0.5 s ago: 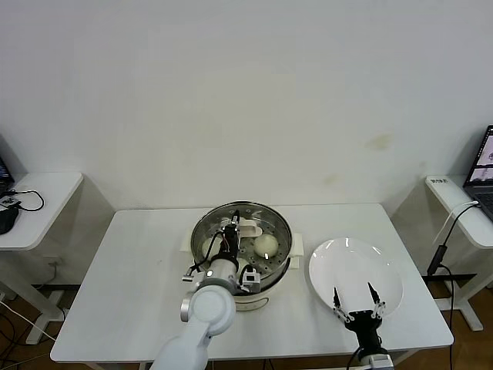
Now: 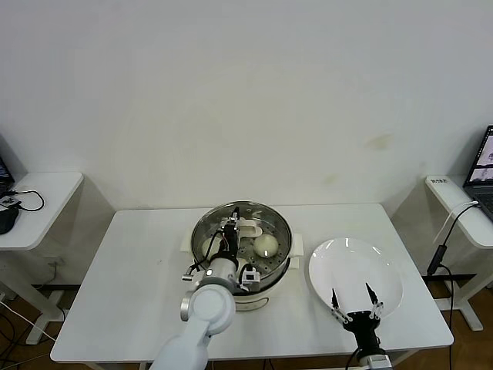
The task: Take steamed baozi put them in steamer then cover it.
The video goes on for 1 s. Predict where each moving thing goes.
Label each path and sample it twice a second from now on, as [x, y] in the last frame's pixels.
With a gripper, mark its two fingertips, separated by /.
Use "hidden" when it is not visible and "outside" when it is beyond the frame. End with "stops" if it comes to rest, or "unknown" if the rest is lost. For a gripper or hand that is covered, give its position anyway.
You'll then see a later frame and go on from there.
robot's left gripper: [238, 209]/[239, 214] [234, 207]/[237, 226] [214, 224]/[230, 249]

